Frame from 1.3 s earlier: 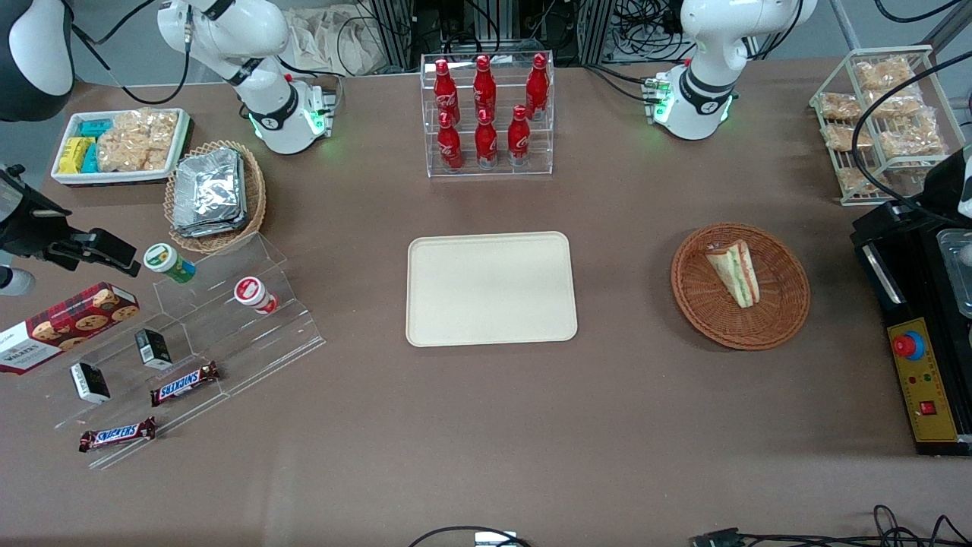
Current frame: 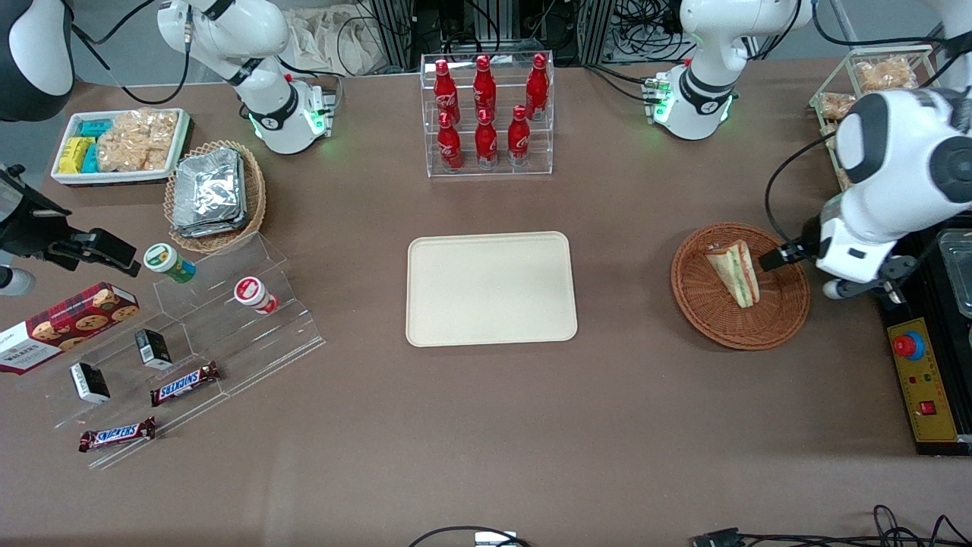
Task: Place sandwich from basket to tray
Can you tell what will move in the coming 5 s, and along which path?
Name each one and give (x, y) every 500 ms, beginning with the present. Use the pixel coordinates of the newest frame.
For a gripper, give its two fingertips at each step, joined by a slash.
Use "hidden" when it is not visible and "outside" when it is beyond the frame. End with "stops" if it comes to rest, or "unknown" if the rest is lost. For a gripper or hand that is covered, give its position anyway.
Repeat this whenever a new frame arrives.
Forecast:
wrapped triangular sandwich: (735, 273) (735, 273) (735, 273) (736, 273) (760, 258) (784, 244) (795, 233) (691, 252) (587, 272) (532, 284) (540, 288)
right gripper: (762, 261)/(787, 260) (738, 269)/(767, 265) (725, 273)/(754, 269) (730, 272)/(751, 268) (752, 252)/(775, 248) (774, 232)/(799, 228) (784, 217)/(810, 212) (681, 244)/(704, 241) (577, 271)/(598, 270) (523, 288)/(542, 288) (531, 293)/(550, 292)

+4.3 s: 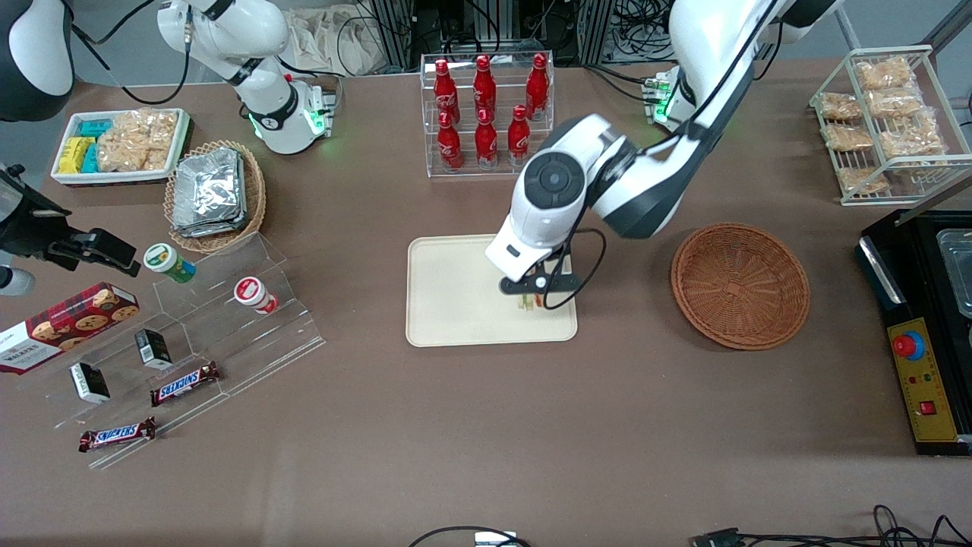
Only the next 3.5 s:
wrapped triangular sandwich: (528, 283) (536, 286) (545, 289) stops
right gripper: (519, 286)/(539, 286) (527, 291)/(547, 290) (535, 296)/(554, 295) (540, 299)/(560, 298) (537, 299)/(562, 298) (576, 287)/(603, 285) (645, 267)/(672, 263) (714, 246)/(741, 241)

